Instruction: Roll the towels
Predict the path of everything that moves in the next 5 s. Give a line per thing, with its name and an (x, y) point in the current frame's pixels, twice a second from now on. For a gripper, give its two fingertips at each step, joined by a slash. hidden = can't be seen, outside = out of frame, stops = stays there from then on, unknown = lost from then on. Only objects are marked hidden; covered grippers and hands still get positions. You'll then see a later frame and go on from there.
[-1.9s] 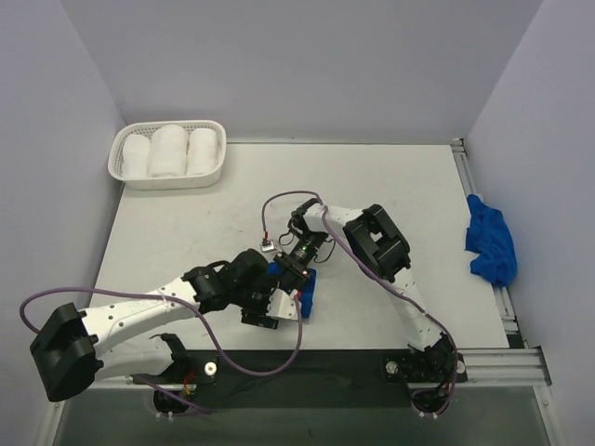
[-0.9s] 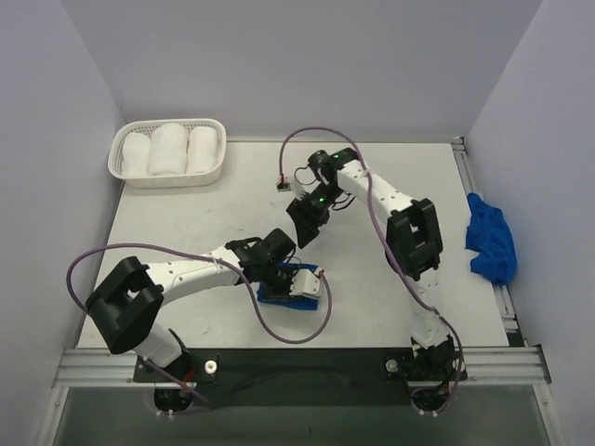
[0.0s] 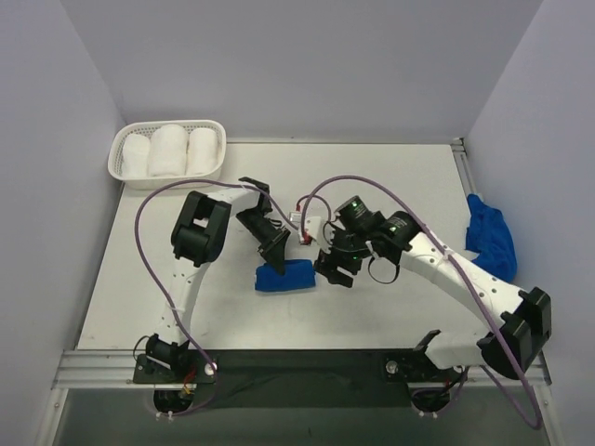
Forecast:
rolled blue towel: (285, 276) (285, 276) (282, 279) (280, 278) (279, 282) (277, 285) (280, 285) (283, 284) (237, 226) (148, 127) (146, 138)
robot's left gripper: (284, 275)/(284, 276) (284, 275)/(284, 276) (277, 275)/(278, 276) (210, 228)/(216, 234) (234, 267)/(235, 300) (266, 273)/(262, 305) (278, 271)/(273, 297) (280, 279)/(277, 290) (231, 222)/(238, 228) (138, 125)/(150, 125) (140, 143)/(150, 141)
robot's right gripper: (331, 280)/(335, 259) (292, 290)/(291, 269) (289, 281)/(289, 277) (286, 281)/(286, 278) (282, 287)/(283, 286) (281, 284)/(282, 285) (283, 282)/(284, 283) (288, 272)/(293, 276) (343, 217)/(352, 221) (346, 233)/(356, 239) (346, 238)/(356, 244)

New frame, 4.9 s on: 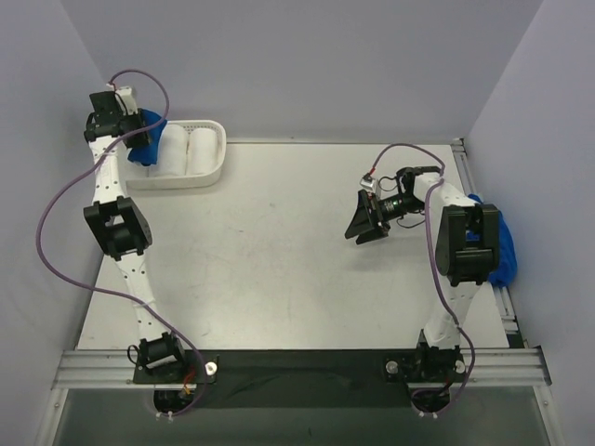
loose blue towel: (492, 242) (492, 242) (492, 242) (492, 242) (492, 242) (492, 242) (492, 242) (491, 242) (411, 237) (350, 260) (335, 283)
robot's left gripper: (140, 141)/(151, 140) (137, 146)/(147, 144) (128, 153)/(154, 146) (86, 94)/(123, 92) (194, 176)/(223, 189) (202, 223)/(230, 237) (196, 222)/(225, 235) (195, 224)/(224, 237) (182, 217)/(209, 220) (179, 225)/(204, 230) (237, 245)/(250, 256)
robot's right gripper: (346, 237)/(356, 243) (346, 240)/(357, 246) (347, 241)/(358, 247) (356, 233)/(371, 232) (378, 245)/(401, 237) (436, 255)/(468, 255) (460, 260)/(491, 263) (478, 261)/(478, 261) (397, 211)/(397, 211) (354, 275)/(354, 275) (391, 273)/(392, 273)

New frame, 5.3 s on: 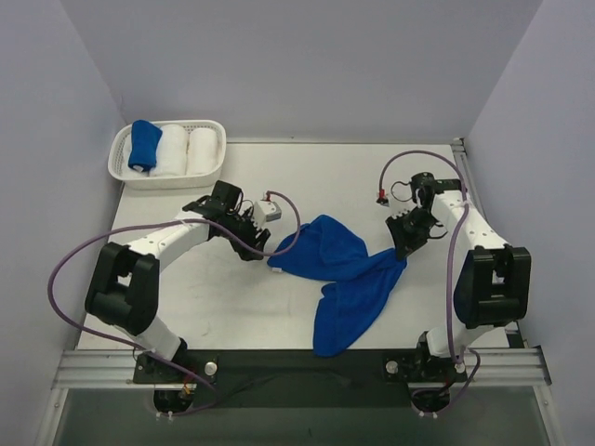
loose blue towel: (342, 281) (348, 273) (349, 269) (338, 270) (327, 271) (326, 269) (323, 268) (316, 264) (315, 261) stops
robot's left gripper: (255, 243)/(263, 257) (280, 252)/(279, 270) (282, 264)/(281, 272) (259, 290)/(259, 290) (248, 235)/(248, 235) (229, 217)/(229, 217) (229, 214)/(229, 214) (229, 214)/(229, 214) (214, 221)/(214, 221) (204, 225)/(204, 225) (193, 213)/(193, 213)
robot's right gripper: (399, 260)/(399, 260) (395, 236)/(395, 236) (390, 228)/(390, 228) (357, 223)/(367, 217) (364, 236)/(370, 232) (326, 270)/(330, 264) (319, 280)/(326, 272) (318, 271)/(318, 271) (368, 249)/(368, 249) (382, 253)/(382, 253) (350, 280)/(350, 280)

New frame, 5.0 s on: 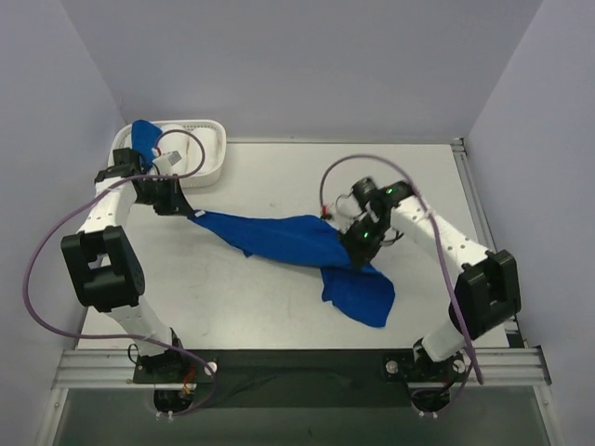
loose blue towel: (312, 257) (304, 262) (296, 265) (289, 268) (286, 267) (284, 267) (284, 267) (284, 267) (284, 267) (293, 260) (306, 229)
robot's left gripper: (194, 213)/(194, 213) (192, 207)/(192, 207) (196, 209)/(196, 209) (198, 210)/(198, 210) (202, 209)/(202, 209) (202, 208)/(202, 208) (203, 209)/(203, 209) (203, 210)/(203, 210) (203, 211)/(203, 211) (202, 211)/(202, 211) (185, 181)/(185, 181)
robot's right gripper: (355, 269)/(355, 269) (335, 284)/(343, 272) (334, 271)/(344, 267) (348, 244)/(348, 244) (319, 295)/(322, 290) (334, 269)/(342, 259) (320, 266)/(325, 261) (317, 269)/(321, 264) (315, 273)/(320, 269) (322, 258)/(322, 258) (416, 188)/(416, 188)

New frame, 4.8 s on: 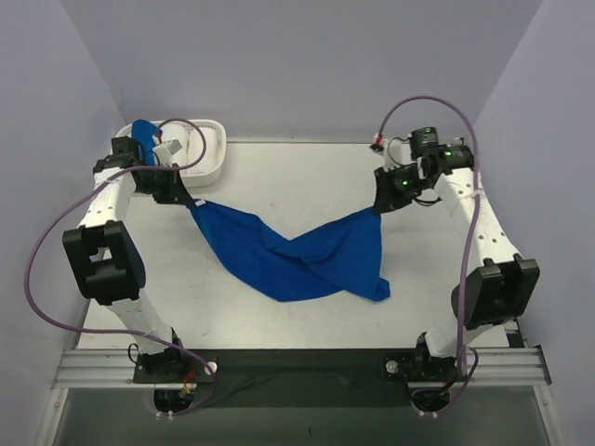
loose blue towel: (299, 255) (315, 189) (320, 245) (314, 266) (309, 272) (308, 257) stops
robot's left gripper: (193, 203)/(193, 203) (172, 168)/(172, 168) (154, 210)/(154, 210) (183, 222)/(183, 222) (199, 227)/(199, 227) (198, 209)/(204, 211) (183, 230)/(186, 231) (196, 277)/(196, 277) (196, 279)/(197, 280) (193, 287)/(193, 287) (181, 289)/(182, 290)
robot's right gripper: (373, 213)/(373, 213) (463, 173)/(463, 173) (469, 212)/(469, 212) (443, 216)/(443, 216) (417, 221)/(417, 221) (411, 208)/(420, 208) (423, 236)/(426, 235) (418, 279)/(419, 279) (422, 292)/(423, 292) (425, 292)/(426, 292) (430, 297)/(431, 297)

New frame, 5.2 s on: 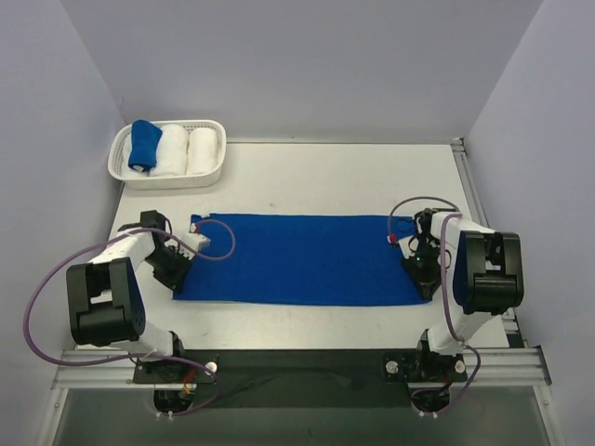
loose blue towel: (303, 259) (302, 263) (302, 263) (302, 263) (302, 263) (302, 263) (302, 263) (303, 262) (304, 259) (308, 229) (308, 241)
robot's left gripper: (180, 291)/(180, 292) (181, 241)/(190, 249) (186, 209)/(196, 217) (185, 212)/(196, 220) (186, 211)/(198, 219) (188, 211)/(199, 218) (188, 209)/(200, 218) (193, 213)/(201, 221) (196, 213)/(197, 214) (193, 187)/(194, 187) (189, 220)/(189, 221)
robot's right gripper: (425, 301)/(426, 300) (417, 239)/(430, 234) (411, 214)/(421, 211) (403, 221)/(410, 219) (404, 222)/(413, 220) (409, 221)/(418, 219) (411, 223)/(412, 223) (411, 223)/(411, 223) (412, 215)/(412, 215) (424, 189)/(424, 189) (425, 221)/(425, 221)

